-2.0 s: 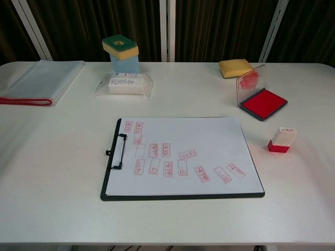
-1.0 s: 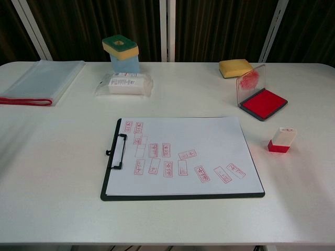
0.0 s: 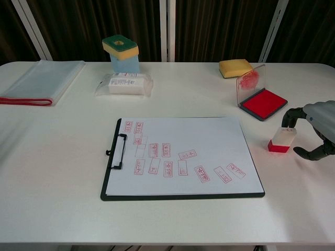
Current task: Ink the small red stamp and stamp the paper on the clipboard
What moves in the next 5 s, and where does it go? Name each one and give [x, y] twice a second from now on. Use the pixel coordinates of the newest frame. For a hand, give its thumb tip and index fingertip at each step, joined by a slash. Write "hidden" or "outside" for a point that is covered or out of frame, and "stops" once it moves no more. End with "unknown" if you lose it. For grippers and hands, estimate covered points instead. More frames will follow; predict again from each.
small red and white stamp: [282, 140] [283, 143] [284, 144] [284, 144] [285, 142] [288, 117] [282, 99] [273, 94] [267, 96] [267, 95] [260, 78]
right robot hand: [294, 149]/[284, 128] [290, 150]/[283, 134] [287, 150]/[281, 138] [283, 149]/[280, 139] [282, 146]/[280, 136] [285, 120]/[284, 110] [279, 101]/[277, 93] [269, 96]/[267, 88] [264, 98]/[262, 90] [263, 98]/[261, 90] [257, 81]/[255, 71]

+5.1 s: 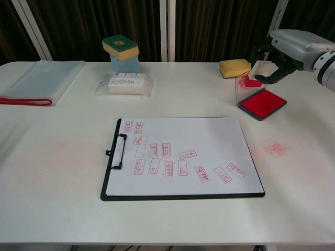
small red and white stamp: [259, 74] [235, 113] [218, 138] [207, 149] [204, 150] [204, 151] [204, 153] [203, 152] [203, 150] [224, 109] [271, 115]
right robot hand: [255, 76]/[253, 66] [233, 116]/[228, 107] [217, 143]/[211, 133] [205, 154]/[200, 144] [202, 155]/[197, 145] [202, 156]/[196, 147] [201, 158]/[196, 148] [201, 157]/[196, 147] [200, 155]/[196, 145] [220, 115]/[216, 104] [269, 119]/[265, 108]

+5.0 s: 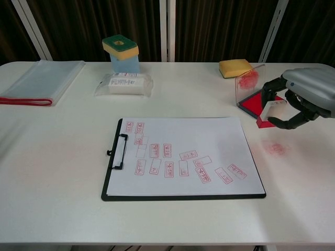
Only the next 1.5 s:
small red and white stamp: [271, 115] [287, 134] [285, 139] [284, 140]
right robot hand: [269, 119]/[265, 108] [285, 138]/[281, 129] [284, 144]/[276, 133] [285, 145]/[273, 131]

